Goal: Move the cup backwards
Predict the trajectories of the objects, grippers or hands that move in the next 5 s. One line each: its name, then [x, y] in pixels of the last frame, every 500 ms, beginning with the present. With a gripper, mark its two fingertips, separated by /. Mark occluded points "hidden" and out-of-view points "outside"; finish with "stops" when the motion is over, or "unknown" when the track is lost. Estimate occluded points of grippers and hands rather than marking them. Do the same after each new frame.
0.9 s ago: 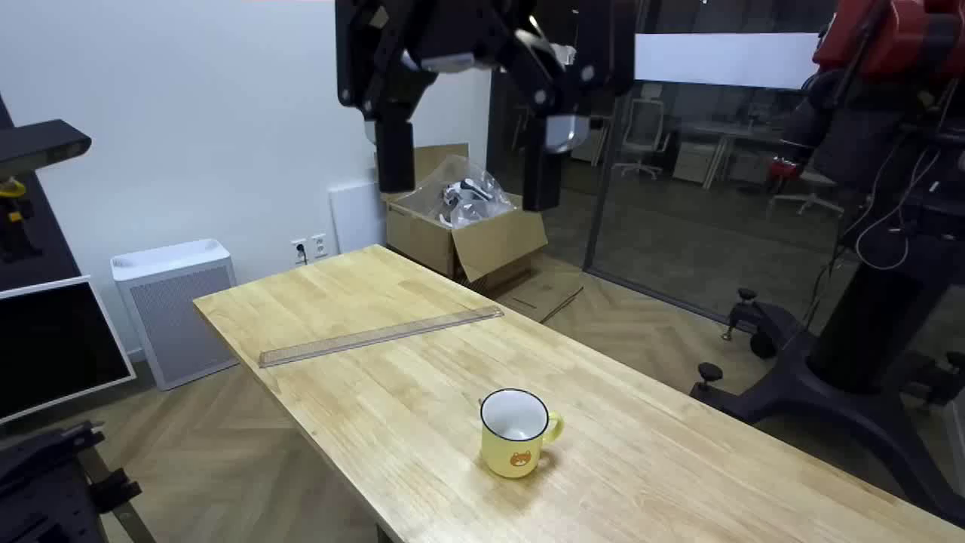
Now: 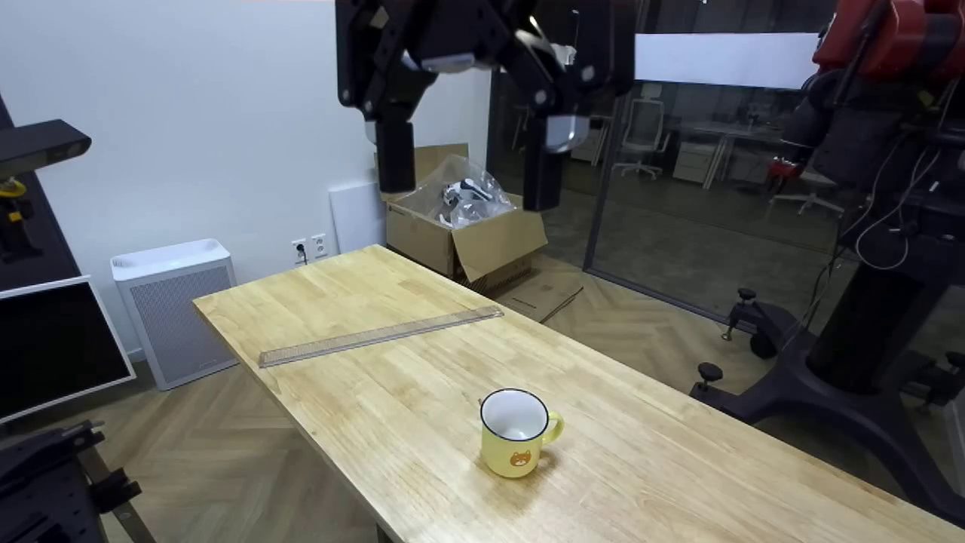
gripper: [540, 207]/[407, 192] [583, 256]/[467, 237] [569, 317]/[482, 298] [520, 315]/[450, 303] [525, 317]/[457, 306] [517, 344]/[457, 330] [512, 376]/[455, 357] [515, 398]/[460, 379] [517, 425]/[462, 406] [504, 432]/[476, 423] [491, 426]/[485, 424]

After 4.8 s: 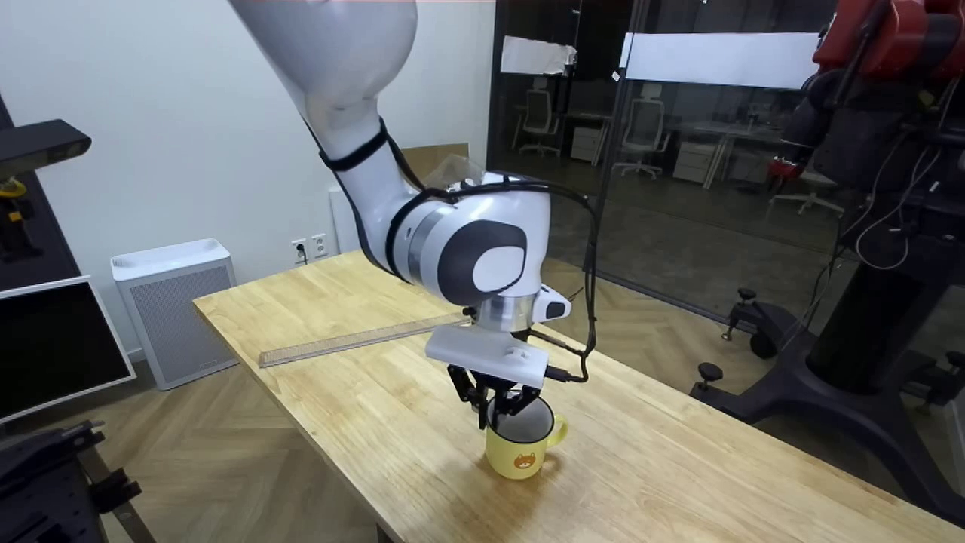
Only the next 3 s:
yellow mug with bear print: [522, 436] [520, 427] [526, 418] [532, 408] [538, 398] [548, 396] [549, 397]
gripper: [494, 429]/[484, 425] [491, 417]/[485, 415] [505, 387]/[499, 386] [512, 375]/[505, 375] [513, 390]/[507, 390] [522, 390]/[516, 390] [541, 372]/[513, 374]

